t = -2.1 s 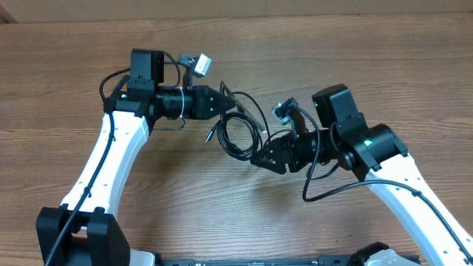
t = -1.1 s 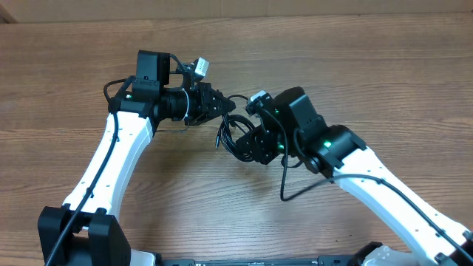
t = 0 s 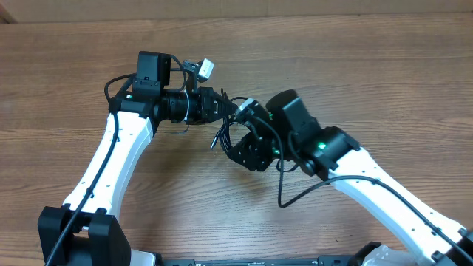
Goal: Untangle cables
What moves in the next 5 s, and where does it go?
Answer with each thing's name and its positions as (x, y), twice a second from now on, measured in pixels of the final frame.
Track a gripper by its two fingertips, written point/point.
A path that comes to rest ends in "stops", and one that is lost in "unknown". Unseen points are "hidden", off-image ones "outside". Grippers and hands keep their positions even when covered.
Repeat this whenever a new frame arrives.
tangled black cables: (237, 132) (242, 133) (259, 127) (279, 120) (275, 123) (265, 131) (239, 127) (236, 132) (238, 139) (238, 134) (242, 132)
robot's left gripper: (236, 108)/(236, 108) (236, 108)/(236, 108) (223, 120)/(237, 114) (240, 132)/(254, 128) (247, 134)/(269, 129) (257, 127)/(258, 126) (230, 123)/(231, 123) (236, 136)/(237, 137) (242, 136)/(243, 137) (243, 144)/(243, 145) (242, 143)/(244, 150)
robot's right gripper: (229, 154)/(241, 142) (229, 150)/(229, 149) (250, 127)/(250, 127) (268, 104)/(268, 104) (264, 106)/(264, 106) (260, 108)/(260, 108) (275, 122)/(275, 122) (261, 126)/(268, 127) (246, 122)/(258, 134) (251, 111)/(257, 122) (250, 118)/(250, 118)

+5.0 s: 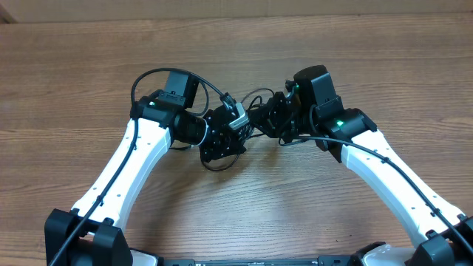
tangled black cables: (242, 132) (245, 131) (249, 129) (253, 124) (256, 118) (245, 112) (226, 105) (243, 129) (249, 137) (254, 140) (258, 144)
robot's left gripper: (242, 143)/(244, 150) (241, 141)/(246, 152) (241, 129)/(254, 156) (238, 119)/(259, 138) (255, 122)/(255, 123) (241, 119)/(241, 119) (223, 116)/(223, 116) (240, 138)/(240, 138) (236, 151)/(236, 151) (243, 155)/(243, 155) (245, 161)/(245, 161)
robot's right gripper: (250, 118)/(250, 118) (260, 115)/(260, 115) (258, 116)/(258, 116) (269, 108)/(269, 108) (271, 106)/(271, 106) (269, 127)/(269, 127) (280, 146)/(283, 148) (249, 131)/(267, 129) (248, 135)/(276, 116) (250, 122)/(266, 110) (277, 109)/(277, 109)

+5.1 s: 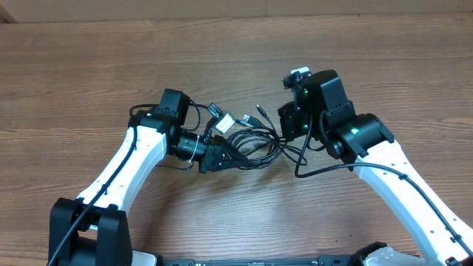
tangled black cables: (259, 145) (259, 147) (260, 148) (260, 146) (261, 145) (251, 134) (242, 123) (232, 112) (222, 119) (223, 128) (228, 136)
robot's left gripper: (247, 161)/(247, 161) (245, 162)/(245, 162) (245, 159)/(245, 159) (246, 159)/(246, 159) (248, 159)/(248, 159) (233, 136)/(233, 136) (222, 116)/(222, 117) (218, 113)/(219, 113) (210, 123)/(210, 123) (210, 146)/(210, 146) (213, 151)/(213, 151)
robot's right gripper: (282, 113)/(283, 113) (262, 117)/(295, 105) (248, 133)/(275, 112) (250, 128)/(251, 128) (293, 110)/(293, 110) (288, 129)/(290, 129) (264, 134)/(281, 133) (288, 116)/(313, 113) (308, 138)/(339, 127) (302, 153)/(333, 139) (278, 175)/(295, 152)

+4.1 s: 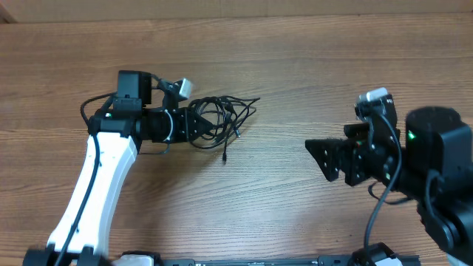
tangled black cables: (220, 120) (224, 129) (229, 138) (234, 147) (236, 144) (237, 142) (236, 141) (232, 136) (231, 128) (231, 125) (234, 130)
robot's left gripper: (211, 127)/(211, 127) (207, 146)/(208, 146) (214, 152)/(214, 152) (219, 158)/(219, 159) (222, 156)/(222, 156) (225, 156)/(226, 156) (218, 150)/(218, 151) (208, 128)/(209, 128) (213, 119)/(213, 119) (215, 107)/(215, 107) (221, 134)/(221, 134)
robot's right gripper: (310, 145)/(343, 131) (295, 158)/(323, 142) (275, 172)/(290, 147) (260, 157)/(267, 138) (247, 164)/(248, 158) (246, 165)/(251, 151) (250, 152)/(250, 152) (252, 162)/(252, 162) (253, 161)/(253, 161) (256, 163)/(256, 163) (268, 156)/(285, 149)

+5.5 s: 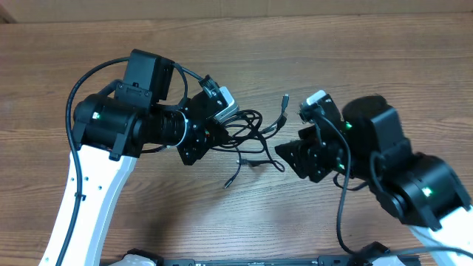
tangled black cables: (247, 134) (232, 149) (232, 180) (232, 199) stops
robot's left gripper: (228, 136)/(229, 139) (214, 117)/(238, 145) (220, 118)/(251, 122) (208, 135)/(241, 139) (188, 164)/(228, 165) (204, 197)/(246, 196) (208, 211)/(247, 198) (217, 214)/(251, 198) (219, 227)/(258, 215) (222, 232)/(262, 220) (242, 220)/(283, 217)
robot's right gripper: (280, 149)/(299, 135) (284, 164)/(305, 149) (282, 161)/(304, 146) (279, 167)/(314, 149) (288, 160)/(323, 159) (301, 165)/(337, 175) (307, 161)/(341, 180) (309, 166)/(343, 187) (302, 162)/(337, 184) (297, 161)/(334, 183) (345, 199)/(382, 223)

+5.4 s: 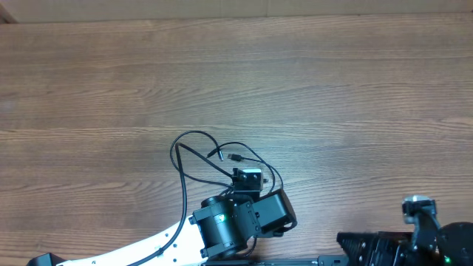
tangled black cables: (232, 198) (232, 198) (232, 198) (232, 198) (232, 198) (232, 198) (245, 173) (261, 145) (255, 140) (246, 151) (246, 160)
robot's left gripper: (234, 213)/(274, 214) (231, 197)/(269, 197) (232, 212)/(268, 202) (244, 204)/(257, 200) (250, 203)/(260, 200) (251, 204)/(261, 202) (256, 204)/(257, 204) (272, 145)/(272, 145) (267, 102)/(267, 102) (246, 118)/(247, 118) (234, 118)/(235, 118)
robot's right gripper: (341, 240)/(376, 237) (338, 247)/(374, 235) (337, 243)/(372, 230) (335, 236)/(370, 221) (335, 236)/(370, 221) (335, 236)/(369, 221) (334, 237)/(369, 222) (326, 238)/(355, 216) (325, 217)/(354, 201) (299, 154)/(322, 165) (253, 146)/(278, 160)

